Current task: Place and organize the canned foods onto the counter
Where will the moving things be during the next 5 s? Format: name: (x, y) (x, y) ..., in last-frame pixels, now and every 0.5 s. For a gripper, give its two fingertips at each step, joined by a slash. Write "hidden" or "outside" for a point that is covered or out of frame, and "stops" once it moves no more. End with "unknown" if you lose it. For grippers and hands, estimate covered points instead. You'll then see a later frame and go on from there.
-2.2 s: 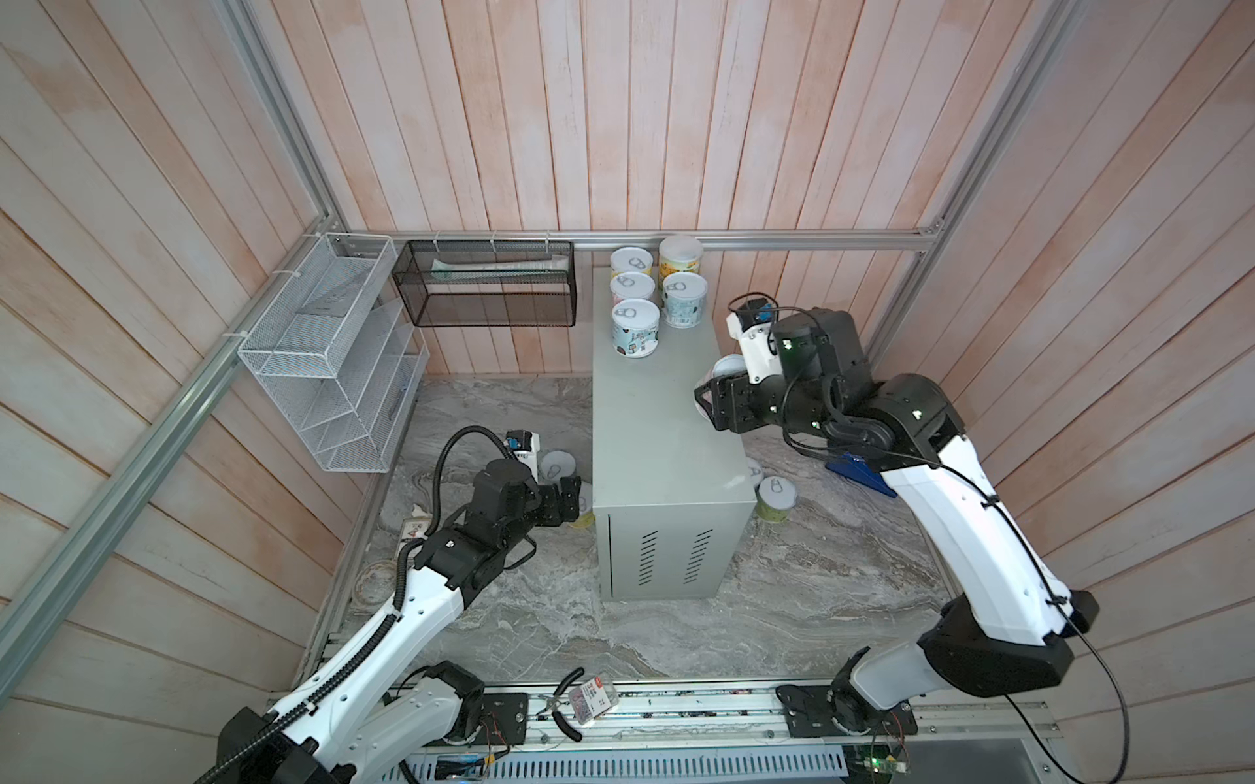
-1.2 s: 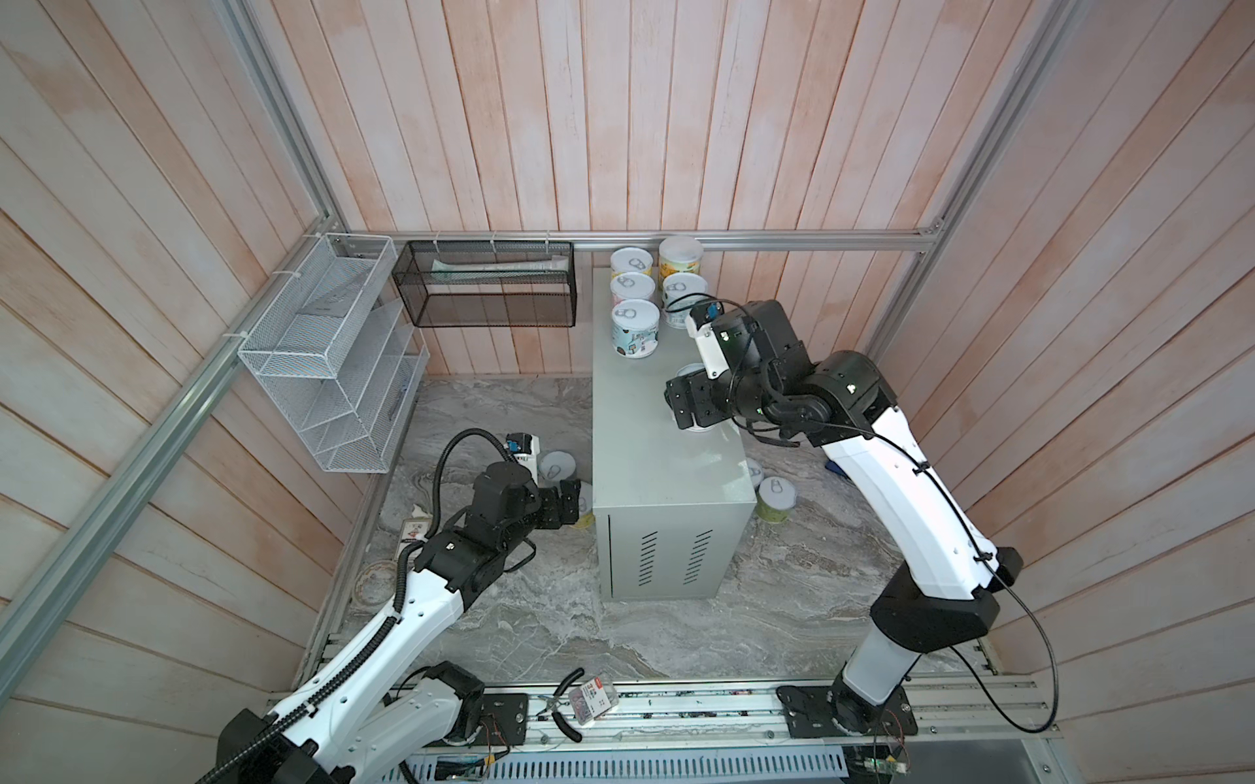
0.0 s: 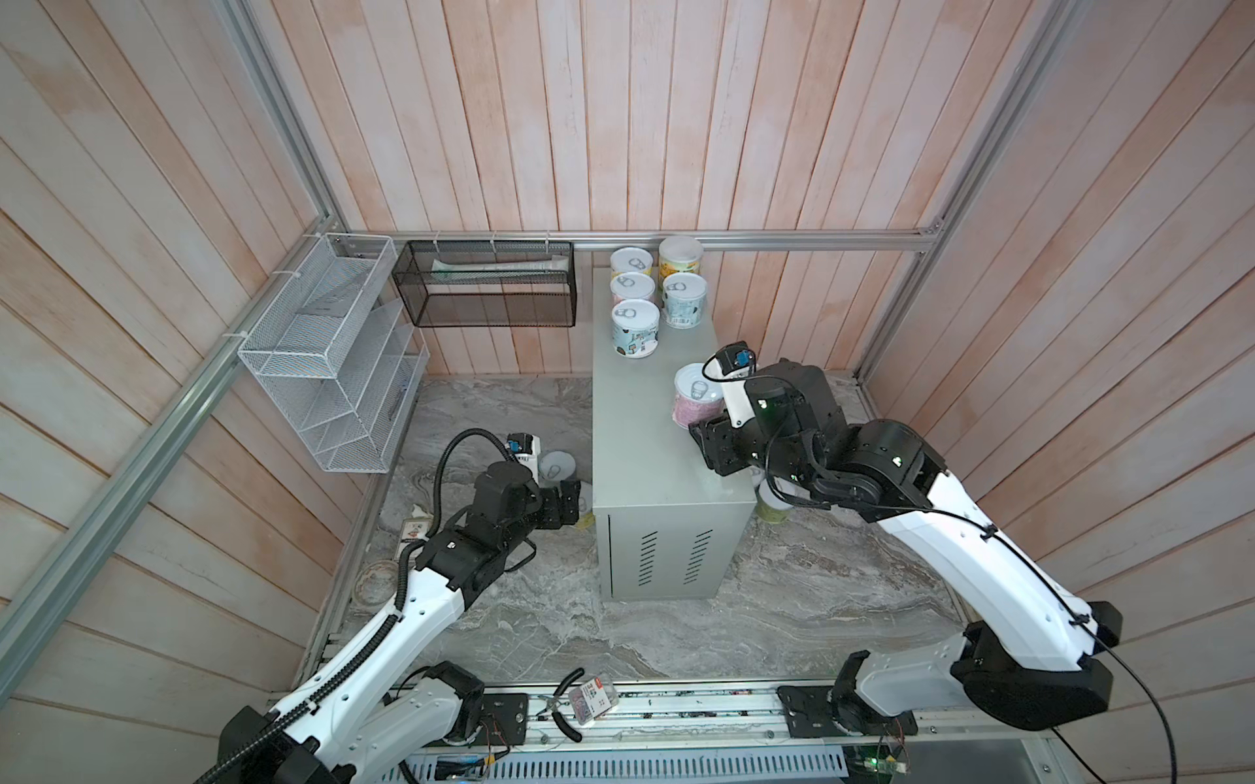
pink can: (696, 396) (698, 381) (700, 367) (694, 345) (689, 332) stops
robot's right gripper: (691, 428)/(723, 416) (688, 415)/(720, 404) (693, 390)/(724, 383) (684, 371)/(714, 363) (679, 355)/(709, 349) (675, 353)/(704, 347) (715, 359)/(761, 352) (767, 430)/(816, 434) (772, 470)/(818, 480) (776, 481)/(821, 493) (767, 489)/(810, 501)

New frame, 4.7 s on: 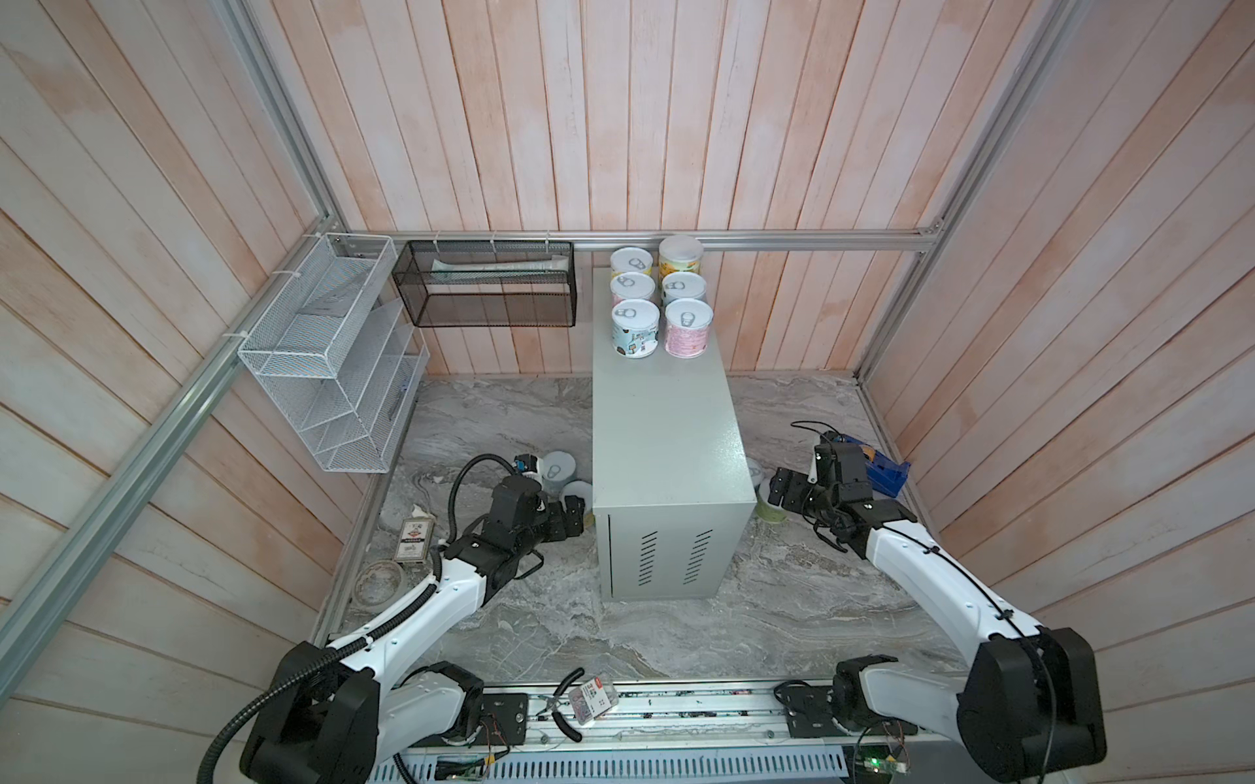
lime green can: (775, 500) (775, 500) (775, 500) (775, 500) (775, 500) (776, 496) (804, 436) (760, 406) (727, 403) (702, 402) (703, 405)
robot's right gripper: (773, 482)/(817, 495) (763, 495)/(804, 507) (756, 491)/(794, 501) (756, 488)/(792, 497) (757, 493)/(788, 500) (757, 491)/(789, 497) (780, 429)/(816, 434) (736, 400)/(777, 394) (687, 403)/(729, 390) (677, 406)/(718, 391) (671, 391)/(723, 373)

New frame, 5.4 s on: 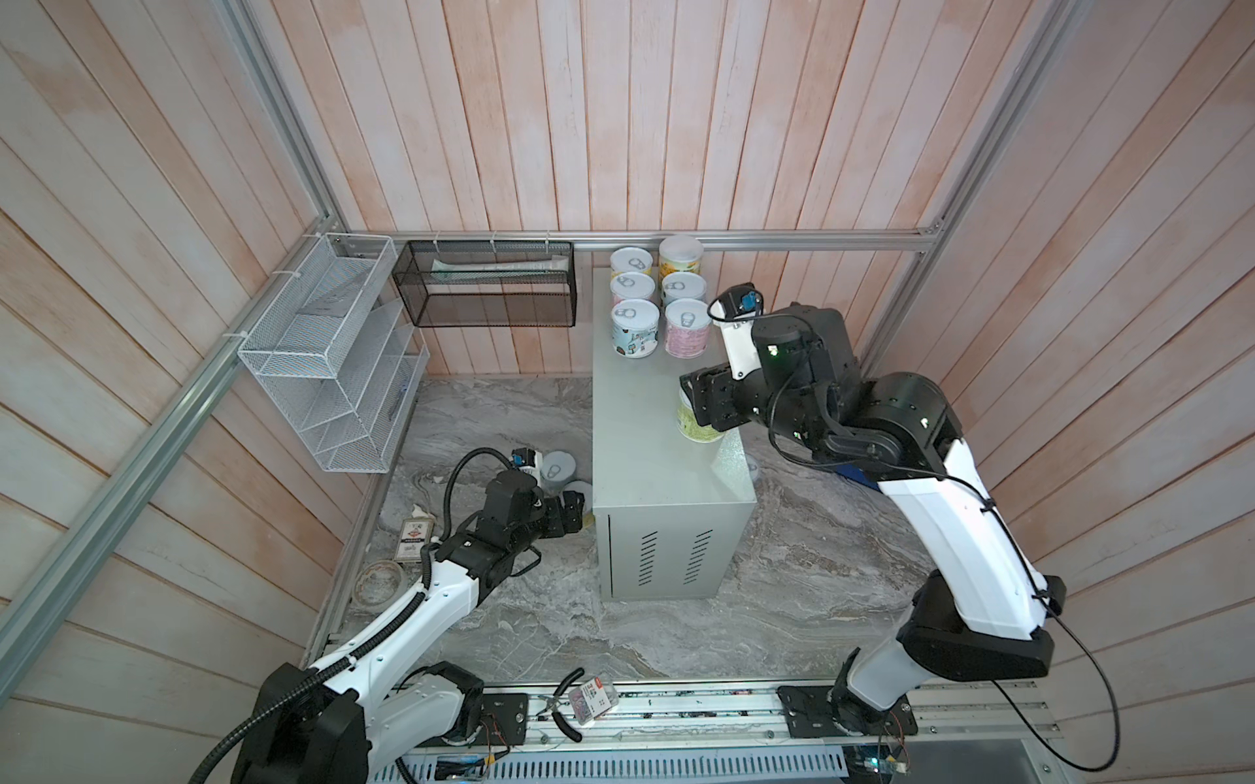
lime green can: (704, 408) (704, 407) (704, 399) (703, 383) (699, 366) stops
robot's right gripper: (683, 381)/(729, 366) (698, 436)/(740, 422) (693, 426)/(732, 416) (696, 403)/(731, 393) (689, 384)/(723, 375) (682, 381)/(715, 372) (716, 384)/(763, 374) (768, 407)/(815, 411) (781, 408)/(822, 417) stops

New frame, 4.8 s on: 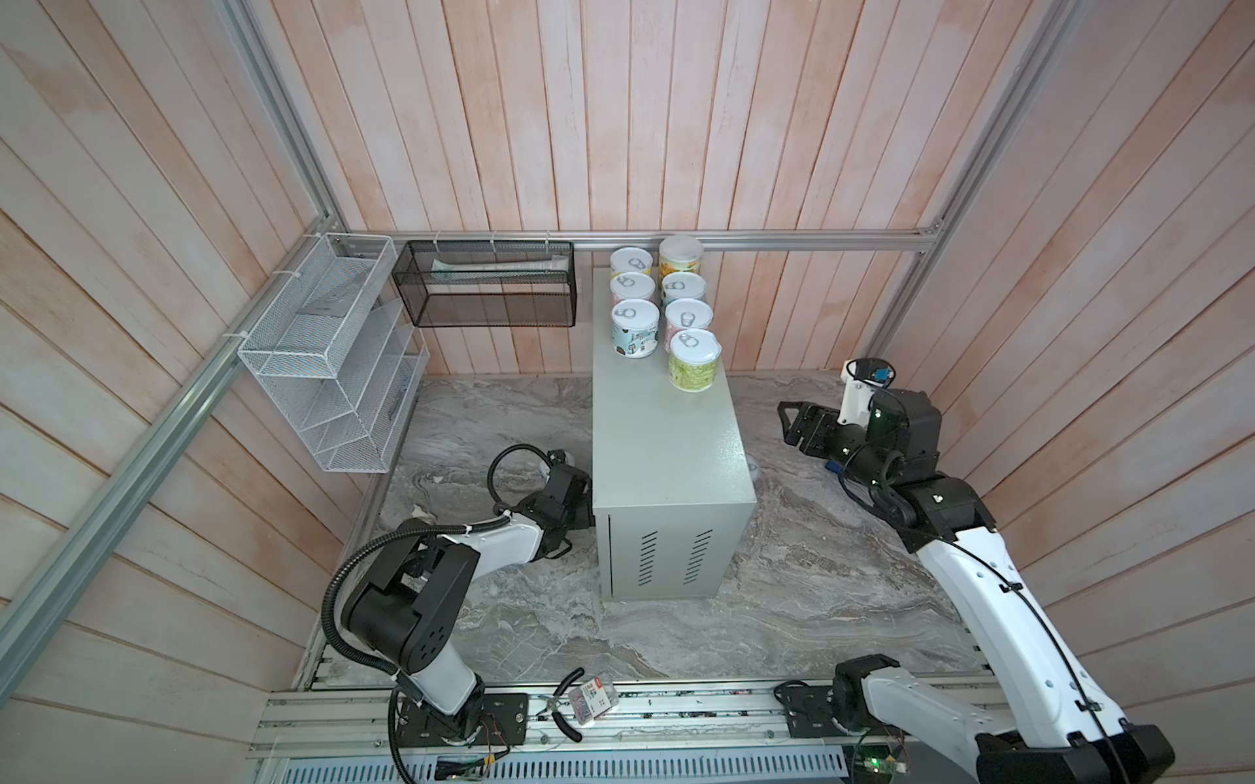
yellow can: (580, 506) hidden (555, 502) (539, 461) (550, 408) (614, 370) (637, 368) stops
robot's left gripper: (548, 505)/(591, 501) (556, 501)/(589, 499) (543, 505)/(578, 503) (521, 473)/(562, 473) (528, 408)/(574, 414) (591, 365)/(635, 380) (615, 366)/(656, 383) (608, 366)/(662, 391) (598, 391)/(646, 414) (606, 389)/(641, 404) (609, 383)/(641, 396)
robot's right gripper: (781, 406)/(819, 415) (779, 410)/(817, 419) (775, 415)/(811, 423) (777, 421)/(814, 429) (778, 422)/(815, 431) (781, 426)/(819, 434) (780, 426)/(816, 434) (773, 429)/(807, 436) (772, 428)/(804, 435) (767, 428)/(795, 434) (762, 427)/(790, 434)

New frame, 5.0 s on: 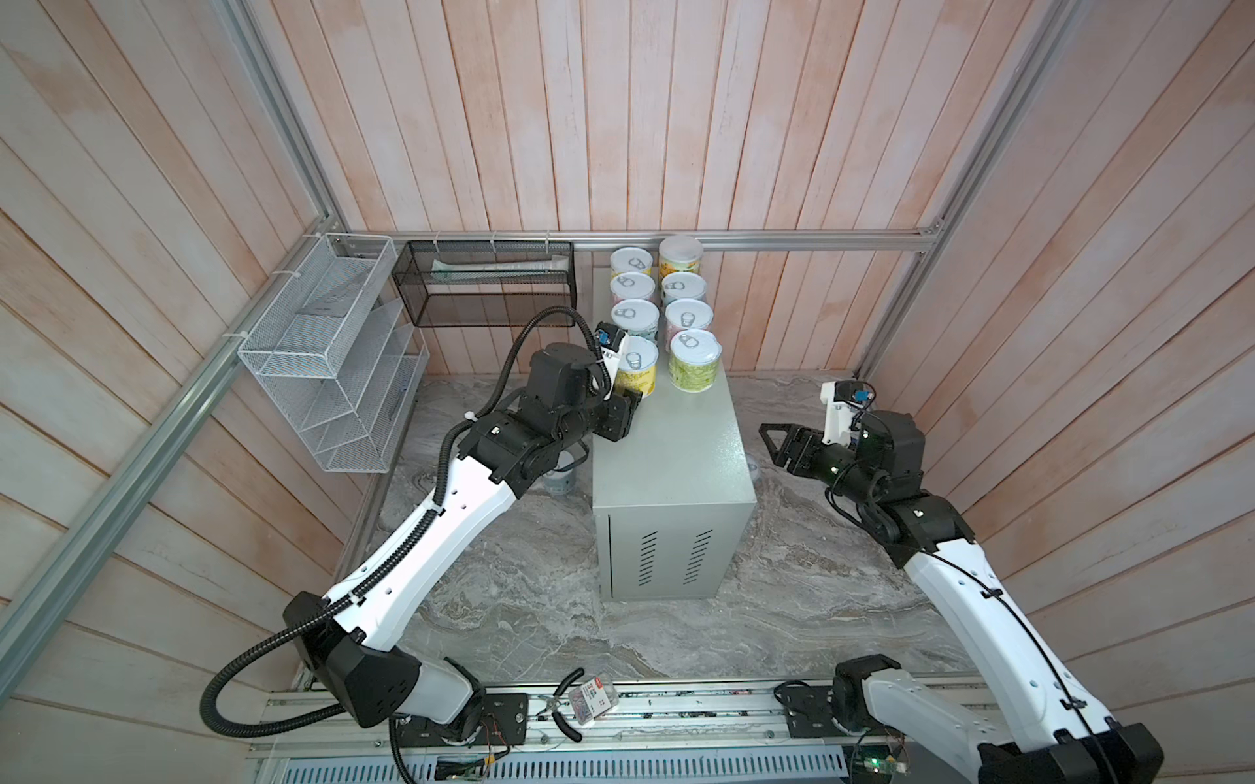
robot's left gripper: (609, 383)/(641, 396) (612, 380)/(643, 393) (612, 376)/(644, 388) (606, 373)/(650, 391) (543, 379)/(603, 393) (500, 455)/(550, 445) (515, 461)/(561, 452) (523, 469)/(567, 461) stops
robot's right gripper: (762, 427)/(790, 434) (761, 427)/(789, 433) (761, 427)/(789, 433) (758, 428)/(790, 434) (760, 426)/(797, 433) (751, 450)/(791, 458) (736, 462)/(776, 467) (715, 471)/(755, 472) (718, 473)/(750, 475) (728, 471)/(761, 472) (767, 451)/(807, 452)

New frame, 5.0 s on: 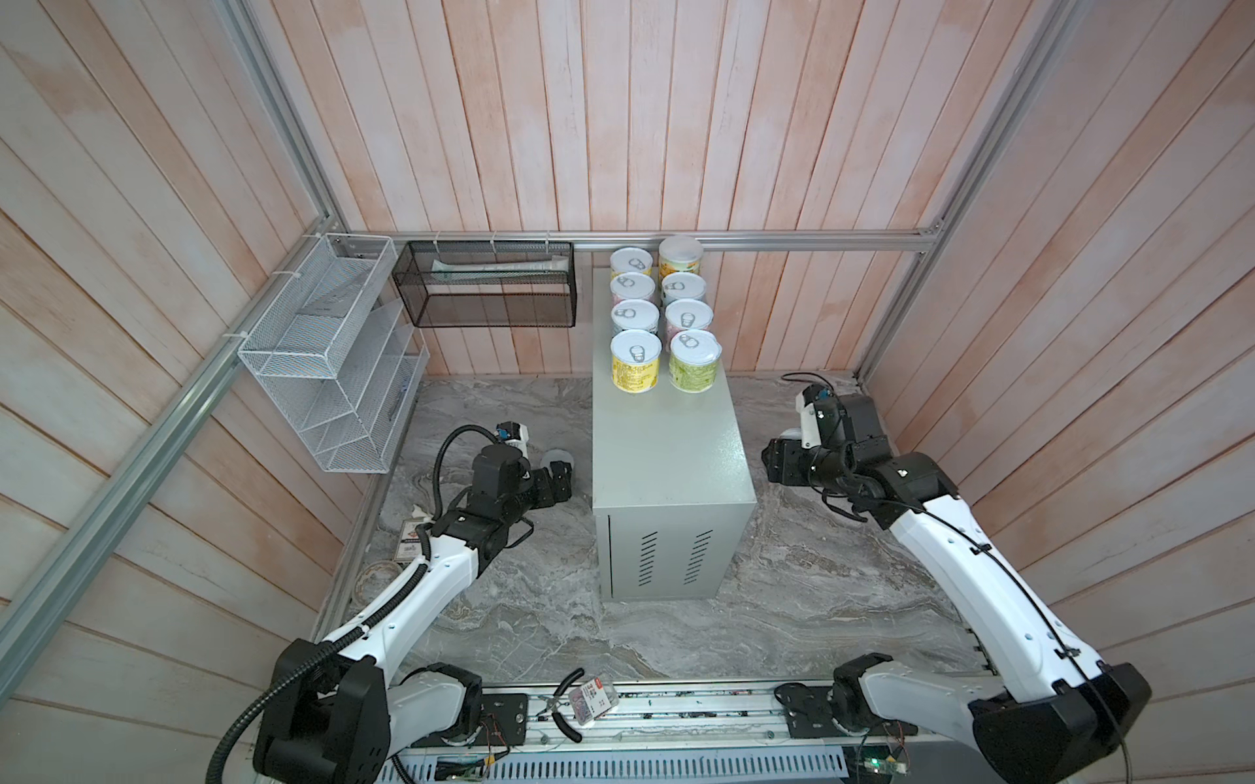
peach orange can: (790, 451) (803, 426) (781, 413) (727, 408) (709, 406) stops
robot's right gripper: (765, 454)/(804, 456) (780, 431)/(827, 425) (749, 420)/(794, 408) (695, 420)/(736, 403) (682, 413)/(721, 396) (674, 397)/(723, 378) (728, 406)/(766, 393) (718, 422)/(748, 411) (711, 419)/(740, 409) (704, 417)/(733, 406) (702, 415)/(730, 404)

